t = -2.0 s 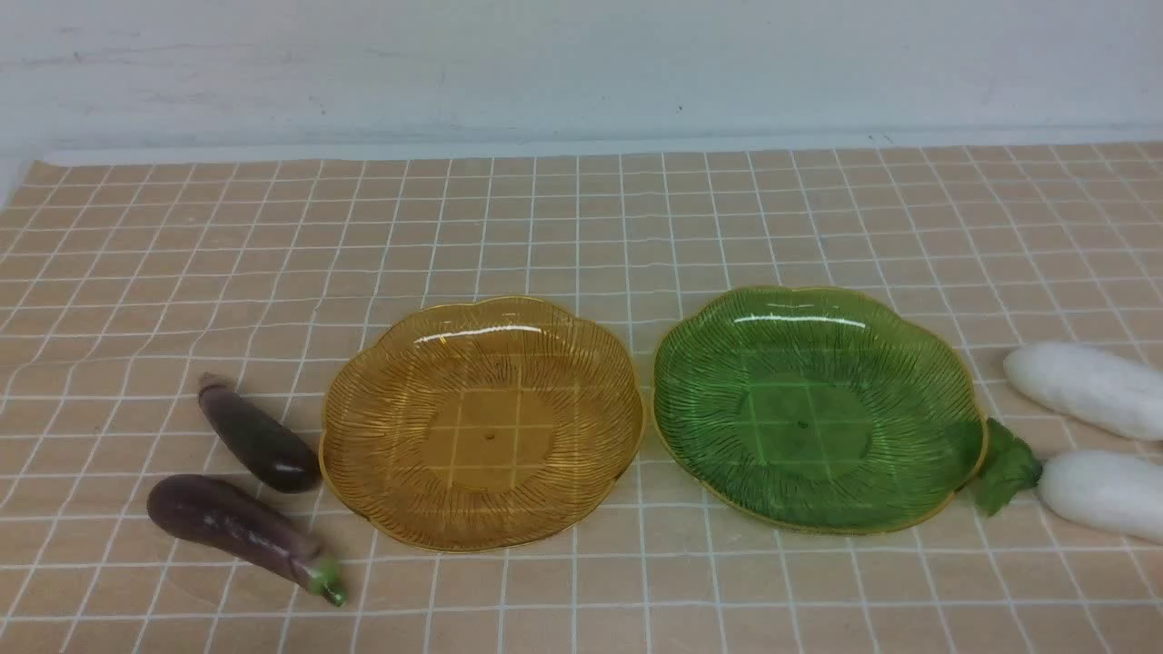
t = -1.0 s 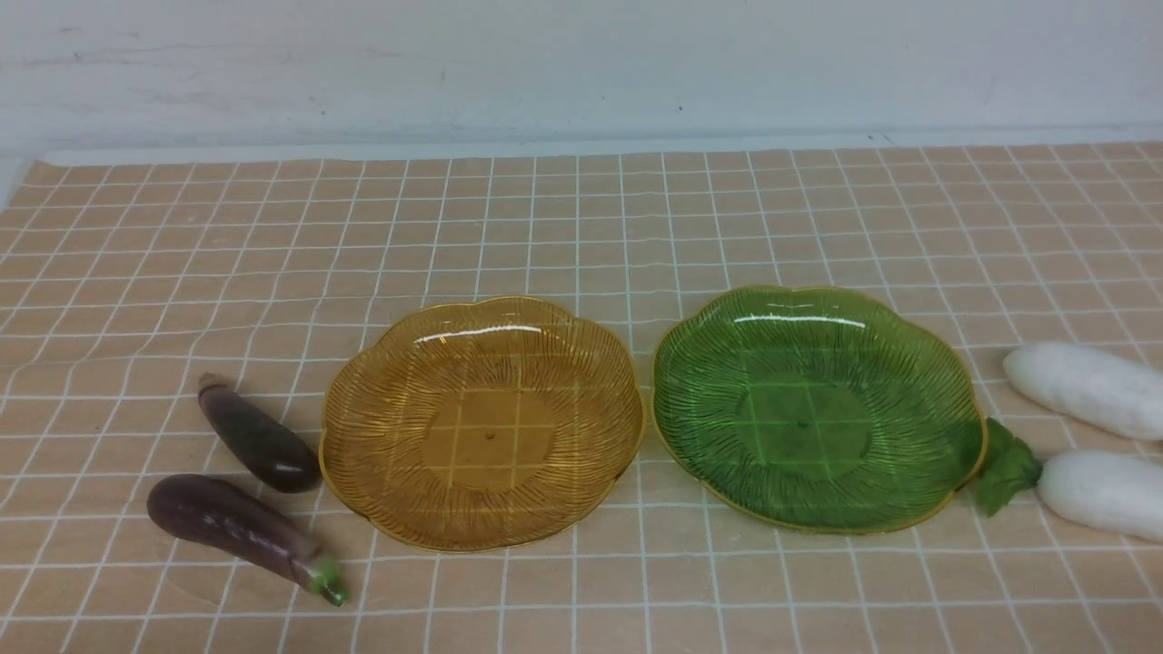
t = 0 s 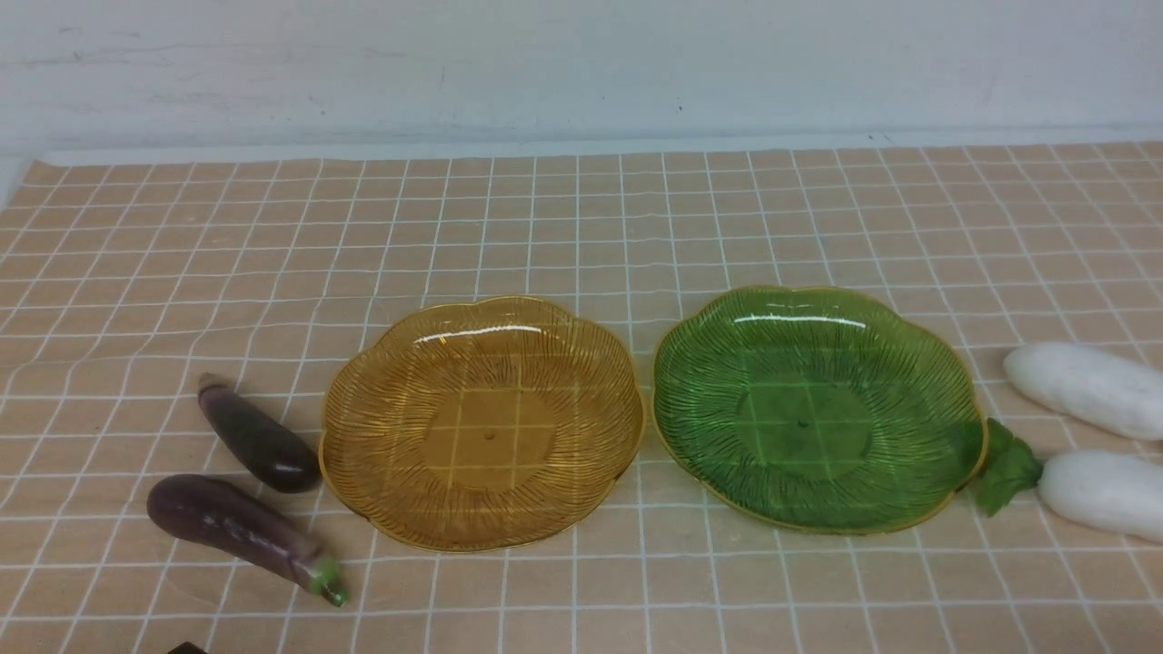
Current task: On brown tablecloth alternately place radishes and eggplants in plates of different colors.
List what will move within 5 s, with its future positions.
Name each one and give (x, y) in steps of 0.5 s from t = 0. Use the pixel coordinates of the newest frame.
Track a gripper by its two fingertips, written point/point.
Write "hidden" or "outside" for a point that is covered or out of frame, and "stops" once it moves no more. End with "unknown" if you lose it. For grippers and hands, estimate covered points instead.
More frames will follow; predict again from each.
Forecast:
white radish with green leaves: (1087, 489) (1087, 489) (1087, 489) (1087, 489) (1085, 483) (1114, 449) (899, 347) (796, 392) (786, 409) (780, 413) (775, 417)
white radish with green leaves: (1098, 391) (1098, 391) (1098, 391) (1098, 391) (1098, 391) (1098, 391) (1098, 391) (1098, 391) (1098, 391) (1098, 391) (1070, 390)
robot's left gripper: outside (223, 623)/(223, 623) outside outside outside outside (283, 646)/(286, 646) (281, 642)/(287, 642) (281, 642)/(287, 642) (276, 637)/(290, 638) (274, 632)/(290, 632)
robot's right gripper: outside outside outside (1135, 541)/outside (1132, 521)/outside (1143, 387)/outside (818, 378)/(878, 362) (821, 395)/(901, 362) (1118, 318)/(1123, 316) (1062, 400)/(1138, 351) (1082, 343)/(1150, 315)

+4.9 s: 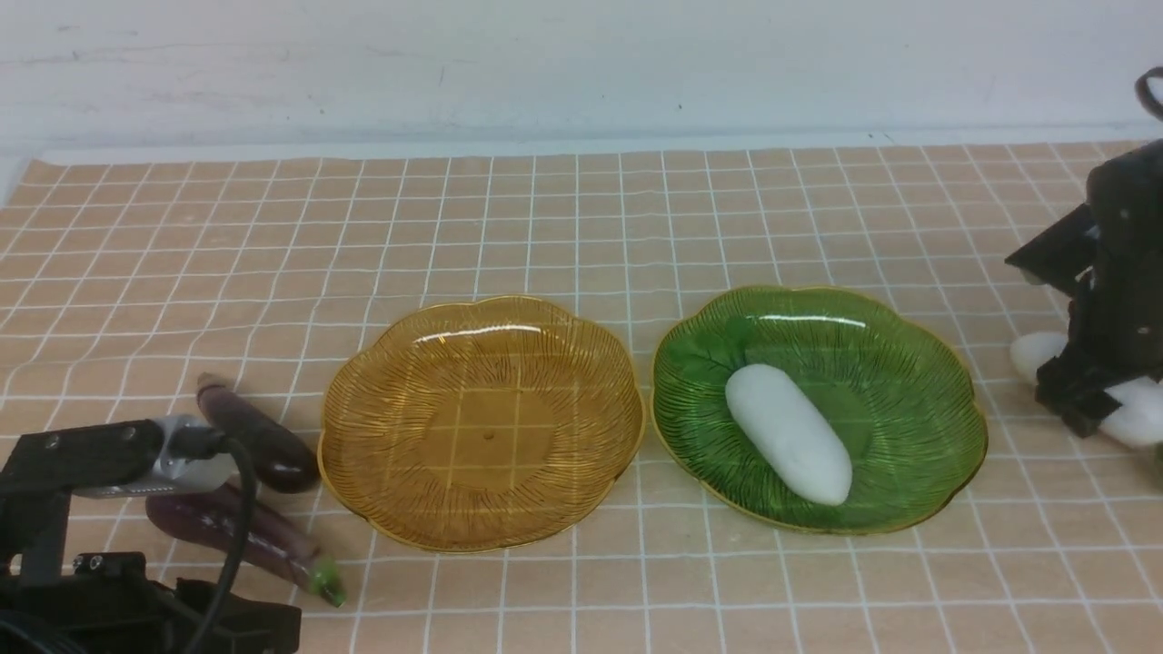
white radish with green leaves: (1099, 392) (952, 380) (855, 391) (843, 420) stops
purple eggplant with green stem: (242, 530) (242, 530) (242, 530) (242, 530) (241, 505) (240, 443) (349, 409) (446, 410) (456, 422) (447, 435) (442, 443)
small dark eggplant: (258, 438) (258, 438) (258, 438) (258, 438) (258, 438) (258, 438) (258, 438) (258, 438) (262, 422) (268, 395) (374, 362)
robot's left gripper: (275, 632)/(289, 633) (241, 627)/(296, 626) (49, 596)/(152, 545) (186, 559)/(252, 494) (203, 514)/(237, 492) (361, 345)/(395, 330) (403, 377)/(468, 353) (220, 375)/(276, 351) (222, 437)/(291, 402) (246, 455)/(281, 437) (378, 343)/(410, 334)
robot's right gripper: (1101, 408)/(1158, 372) (848, 356)/(907, 344) (815, 298)/(910, 284) (819, 227)/(908, 218) (810, 245)/(898, 236) (805, 243)/(865, 239) (851, 241)/(853, 241) (859, 241)/(859, 241) (852, 258)/(852, 258) (852, 258)/(852, 258) (902, 236)/(902, 236)

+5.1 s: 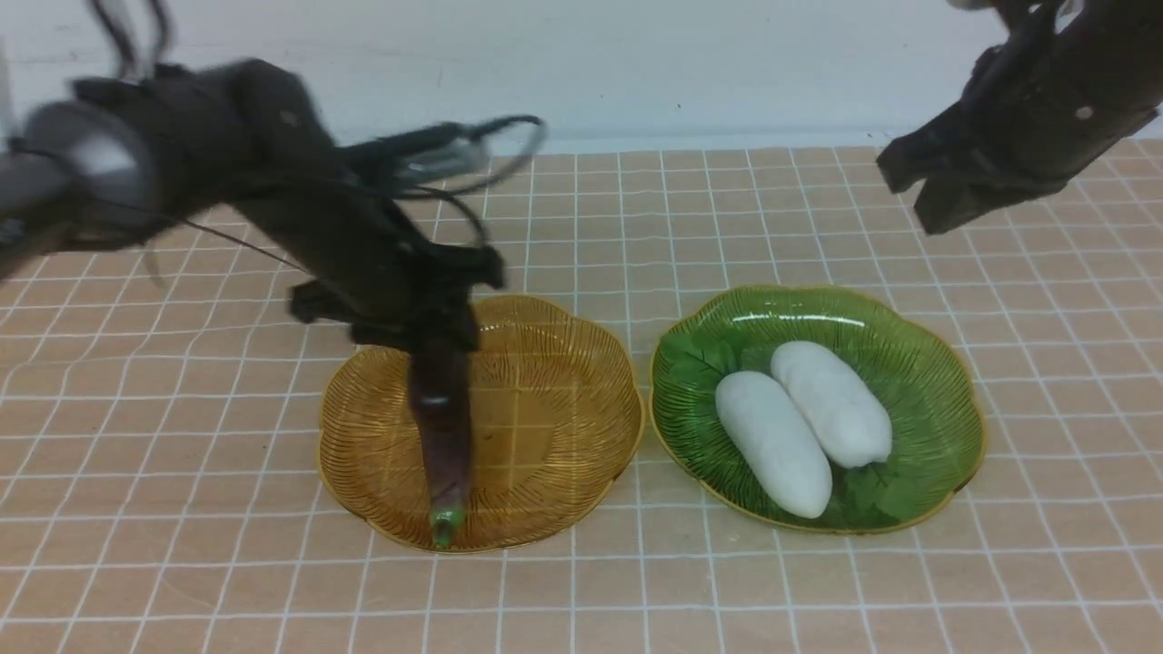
small dark eggplant: (434, 352) (501, 408) (542, 407) stops
robot's left gripper: (437, 349)/(472, 343) (497, 356)/(554, 354) (507, 363)/(537, 363) (514, 359)/(514, 359) (483, 245)/(483, 245) (416, 199)/(416, 199) (196, 218)/(196, 218) (83, 463)/(83, 463) (145, 557)/(145, 557) (122, 639)/(122, 639) outside
robot's right gripper: (920, 225)/(920, 225) (1145, 145)/(1146, 145) outside outside outside outside stops

